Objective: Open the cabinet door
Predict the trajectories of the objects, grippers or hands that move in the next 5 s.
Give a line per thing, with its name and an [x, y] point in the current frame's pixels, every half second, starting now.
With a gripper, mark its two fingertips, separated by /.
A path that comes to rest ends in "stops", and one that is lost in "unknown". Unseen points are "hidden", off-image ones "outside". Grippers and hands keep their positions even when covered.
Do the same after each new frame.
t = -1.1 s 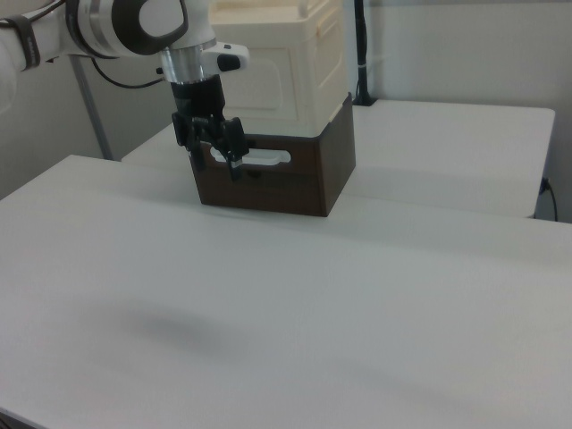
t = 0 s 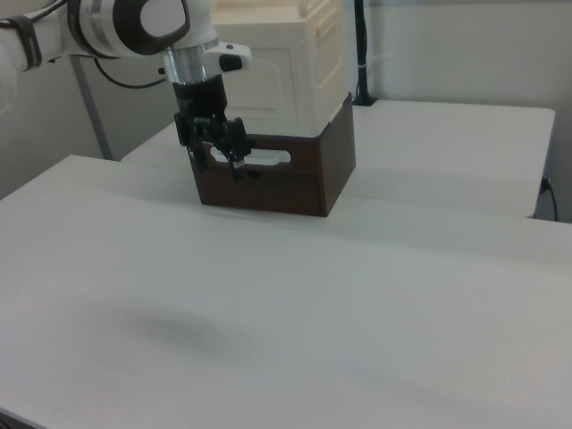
cream cabinet door with orange handle: [239, 84] [239, 84] [239, 84] [239, 84] [239, 84] [239, 84] [239, 84] [239, 84] [236, 88] [244, 94] [261, 101]
gripper: [238, 179]/[206, 170] [234, 148]/[201, 141] [216, 102]/[184, 94] [203, 91]/[173, 83] [204, 86]/[179, 82] [200, 80]/[181, 77] [195, 81]/[184, 79] [194, 83]/[187, 82] [190, 88]/[183, 87] [193, 113]/[178, 110] [225, 154]/[191, 148]

